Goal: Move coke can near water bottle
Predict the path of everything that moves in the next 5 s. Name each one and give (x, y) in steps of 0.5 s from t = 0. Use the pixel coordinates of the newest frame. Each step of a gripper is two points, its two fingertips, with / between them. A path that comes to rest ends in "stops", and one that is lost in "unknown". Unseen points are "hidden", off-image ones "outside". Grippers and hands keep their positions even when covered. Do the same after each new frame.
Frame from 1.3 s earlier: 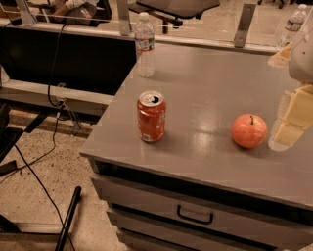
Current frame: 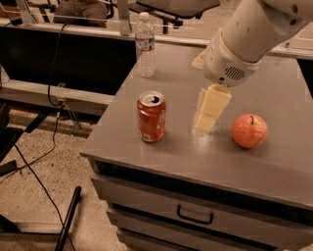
red coke can: (152, 117) (152, 117) (152, 117) (152, 117) (146, 123) (148, 114) (154, 89) (164, 71) (169, 63) (173, 61) (172, 62)
robot gripper: (200, 134)/(194, 64) (185, 138)/(180, 72) (171, 141)/(167, 76) (157, 143)/(153, 86) (140, 135)/(139, 100) (140, 122)/(142, 96) (145, 94)/(148, 73) (155, 76)/(158, 56) (160, 67)/(163, 50) (163, 63)/(166, 50) (162, 62)/(166, 51)

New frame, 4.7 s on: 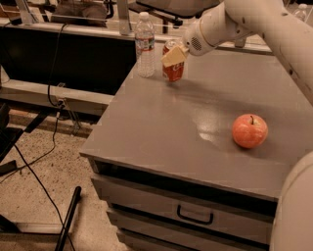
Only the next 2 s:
red coke can: (174, 61) (170, 63) (165, 66) stops
robot gripper: (163, 62)/(167, 50) (160, 63)/(164, 51) (154, 66)/(158, 53) (157, 69)/(162, 51) (160, 73)/(166, 49)

